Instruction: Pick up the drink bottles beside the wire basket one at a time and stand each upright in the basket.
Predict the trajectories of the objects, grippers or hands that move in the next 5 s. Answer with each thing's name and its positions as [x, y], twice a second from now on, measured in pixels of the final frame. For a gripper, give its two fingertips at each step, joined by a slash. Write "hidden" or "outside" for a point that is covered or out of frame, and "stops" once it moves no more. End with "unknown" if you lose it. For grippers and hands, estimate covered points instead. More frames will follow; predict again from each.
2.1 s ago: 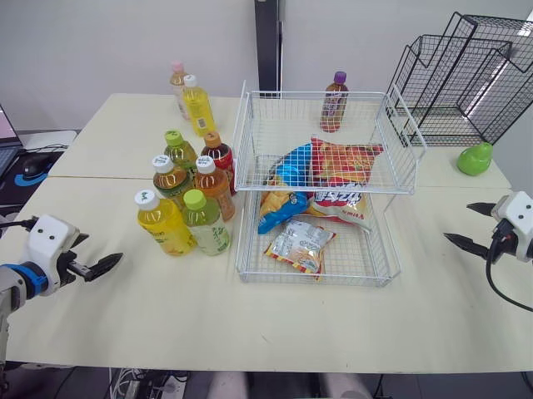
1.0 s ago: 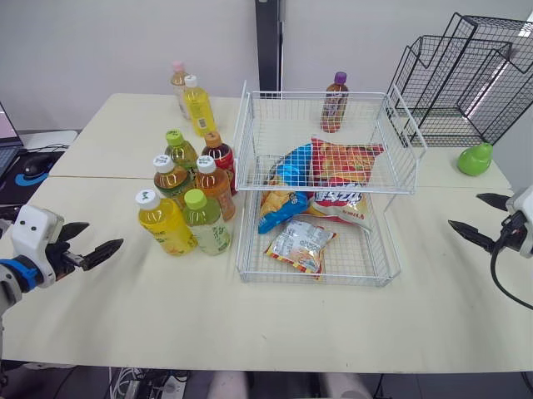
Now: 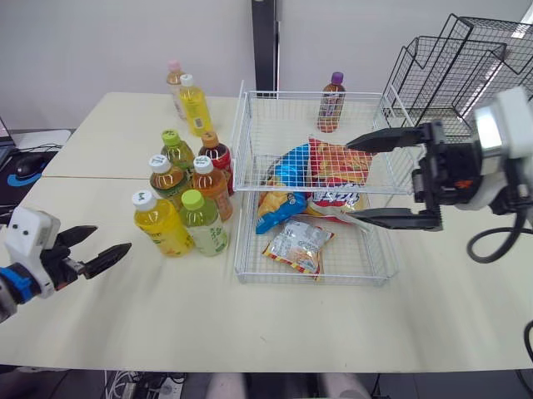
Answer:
yellow drink bottle with white cap: [162, 224] [169, 222] [174, 220] [174, 220] [174, 220] [154, 137] [226, 41] [356, 57] [383, 87] [380, 96] [377, 97]
amber tea bottle with dark green label and white cap: [172, 187] [178, 185] [182, 184] [182, 184] [182, 184] [184, 180] [188, 179] [187, 178] [183, 177] stops
green tea bottle with green cap: [178, 159] [186, 158] [191, 157] [191, 157] [191, 157] [194, 154] [196, 151] [194, 150] [190, 150] stops
pale green plum tea bottle with green cap: [203, 224] [209, 222] [212, 220] [212, 220] [212, 220] [214, 218] [216, 216] [215, 215] stops
orange drink bottle with white cap: [212, 190] [218, 188] [222, 187] [222, 187] [222, 187] [224, 184] [226, 182] [225, 181] [222, 181] stops
left gripper: [97, 227]/[132, 244] [119, 194]/[162, 206] [137, 176]/[183, 184] [151, 180]/[189, 187] [159, 185]/[178, 189] [138, 72]/[161, 84] [219, 0]/[241, 0] [375, 8]/[392, 12] [403, 18]/[425, 32] [397, 15]/[432, 37] [295, 36]/[330, 61]
right gripper: [345, 214]/[345, 146] [338, 220]/[334, 158] [335, 224]/[328, 164] [338, 223]/[331, 163] [337, 222]/[331, 162] [359, 207]/[364, 148] [386, 194]/[408, 140] [403, 185]/[443, 143] [407, 185]/[455, 149] [397, 178]/[447, 140] [374, 179]/[414, 136]

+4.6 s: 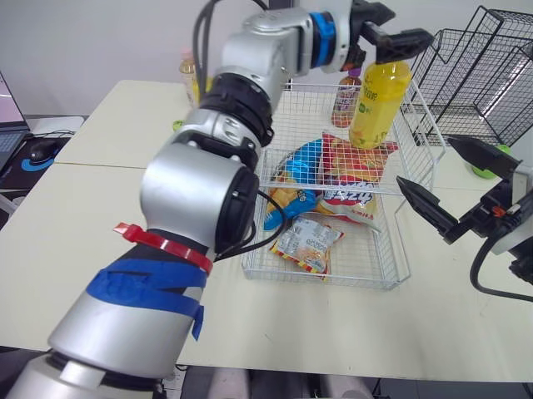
amber tea bottle with dark green label and white cap: [182, 178] [182, 179] [182, 179] [187, 179] [185, 179] [183, 177] [180, 144] [207, 25] [324, 63] [334, 90] [332, 94]
left gripper: [396, 14]/[434, 37] [270, 41]/[304, 67] [168, 74]/[199, 101] [160, 132]/[192, 148] [160, 141]/[194, 150] [172, 139]/[189, 144] [170, 107]/[189, 114] [192, 0]/[212, 0] [344, 0]/[360, 0] [350, 29]/[366, 42] [346, 30]/[371, 50]
right gripper: [396, 176]/[446, 139] [369, 180]/[406, 136] [344, 188]/[369, 137] [325, 213]/[343, 159] [326, 215]/[340, 161] [331, 211]/[347, 157] [348, 201]/[371, 146] [368, 208]/[397, 150] [387, 185]/[430, 134] [410, 168]/[461, 116] [413, 165]/[465, 113]

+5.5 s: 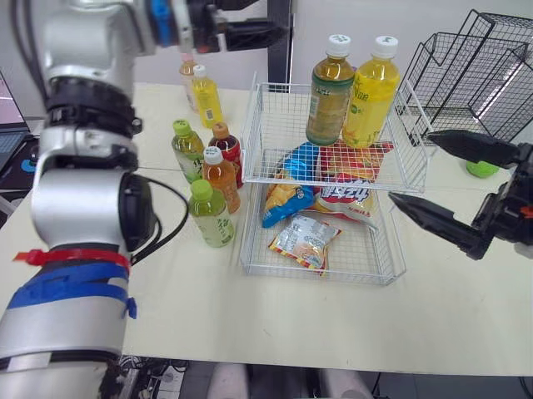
green tea bottle with green cap: [190, 151] [193, 151] [193, 151] [193, 151] [193, 151] [171, 126] [205, 109] [254, 93] [293, 84] [296, 91] [298, 91]
left gripper: [262, 0]/[287, 32] [122, 71]/[162, 94] [142, 87]/[176, 104] [162, 103]/[190, 114] [182, 119]/[204, 125] [162, 85]/[183, 93] [203, 62]/[222, 71] [259, 42]/[276, 51] [304, 30]/[320, 40] [301, 35]/[329, 58] [302, 33]/[330, 58]
right gripper: [387, 194]/[426, 136] [369, 182]/[400, 126] [368, 189]/[398, 130] [368, 195]/[396, 134] [367, 202]/[394, 139] [368, 206]/[395, 144] [373, 199]/[405, 139] [380, 189]/[417, 132] [380, 187]/[421, 133] [346, 211]/[384, 164] [355, 199]/[399, 154]

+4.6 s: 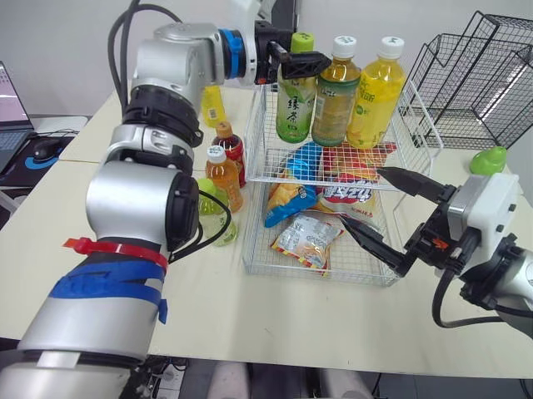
pale green plum tea bottle with green cap: [214, 213] [216, 213] [214, 213] [212, 214] [220, 212] [219, 213] [207, 207] [223, 188] [296, 143] [368, 97] [375, 122]
left gripper: [300, 35]/[331, 62] [302, 32]/[330, 57] [246, 30]/[272, 58] [190, 28]/[213, 59] [187, 154]/[218, 175] [195, 177]/[235, 187] [193, 171]/[222, 181] [222, 146]/[242, 158] [310, 83]/[330, 100] [398, 20]/[417, 42] [407, 62]/[426, 85]
right gripper: [339, 216]/[376, 170] [359, 195]/[405, 150] [358, 211]/[393, 160] [357, 227]/[381, 169] [348, 244]/[349, 180] [338, 241]/[340, 177] [345, 226]/[353, 165] [353, 216]/[368, 158] [365, 217]/[387, 163] [376, 218]/[406, 168] [386, 214]/[422, 168]

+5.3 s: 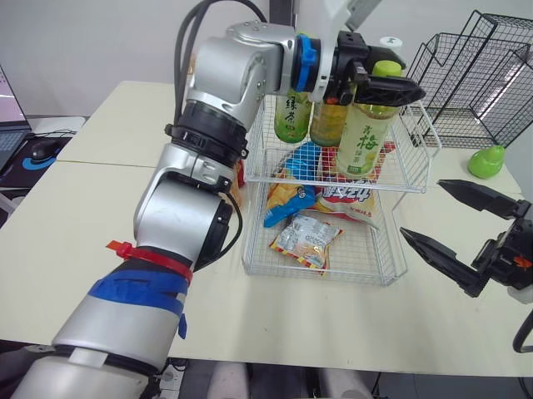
orange drink bottle with white cap: [222, 180] [222, 180] [222, 180] [228, 180] [229, 180] [231, 180] [213, 150] [239, 43] [321, 99] [331, 114] [328, 116]
left gripper: [406, 66]/[426, 93] [359, 22]/[377, 60] [233, 59]/[255, 92] [183, 134]/[210, 157] [210, 144]/[240, 157] [222, 147]/[241, 154] [212, 102]/[230, 118] [237, 0]/[260, 0] [338, 33]/[356, 55] [347, 51]/[363, 75] [324, 37]/[341, 68]
right gripper: [400, 228]/[436, 182] [405, 223]/[445, 175] [374, 225]/[407, 171] [328, 252]/[347, 190] [322, 250]/[341, 193] [319, 247]/[338, 190] [348, 237]/[371, 181] [347, 239]/[371, 183] [365, 221]/[396, 170] [376, 215]/[412, 165] [380, 211]/[417, 162]

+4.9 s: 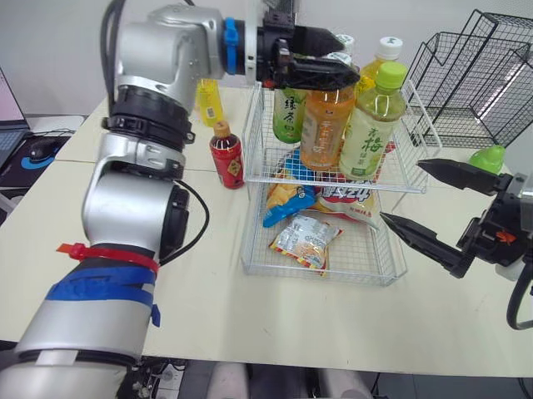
left gripper: [345, 46]/[361, 78] [239, 0]/[261, 30] [170, 67]/[199, 93] [199, 110]/[227, 128] [208, 112]/[235, 128] [218, 115]/[243, 127] [229, 118]/[238, 123] [210, 98]/[215, 103] [208, 101]/[222, 109] [212, 110]/[238, 124] [219, 118]/[247, 131]
right gripper: [379, 213]/[416, 163] [383, 204]/[421, 157] [372, 207]/[403, 155] [353, 239]/[380, 179] [332, 231]/[361, 177] [311, 224]/[342, 176] [308, 221]/[341, 175] [331, 219]/[366, 171] [335, 220]/[370, 169] stops

